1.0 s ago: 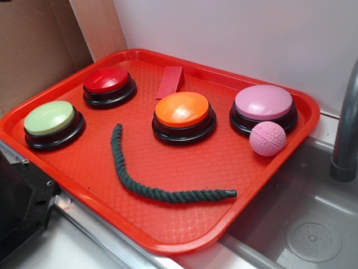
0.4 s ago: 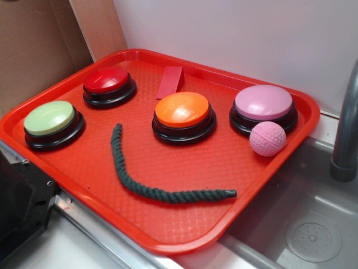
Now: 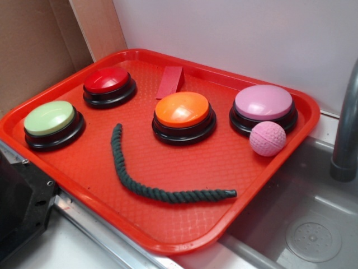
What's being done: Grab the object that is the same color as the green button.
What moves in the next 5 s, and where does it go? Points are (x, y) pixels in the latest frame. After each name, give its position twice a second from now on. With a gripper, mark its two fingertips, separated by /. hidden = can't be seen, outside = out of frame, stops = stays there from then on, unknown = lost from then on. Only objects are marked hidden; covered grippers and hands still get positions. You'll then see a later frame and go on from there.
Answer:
dark green rope: (153, 189) (153, 189) (153, 189) (153, 189) (153, 189) (153, 189) (153, 189) (155, 188) (157, 187) (120, 155) (83, 123)
black robot gripper: outside (107, 67)/(126, 37) (140, 152)/(157, 110) (140, 174)/(157, 131) (140, 196)/(157, 151) (139, 205)/(155, 160) (140, 213)/(156, 168) (145, 210)/(157, 176) (150, 200)/(154, 187) (113, 164)/(118, 153) (75, 128)/(81, 119)

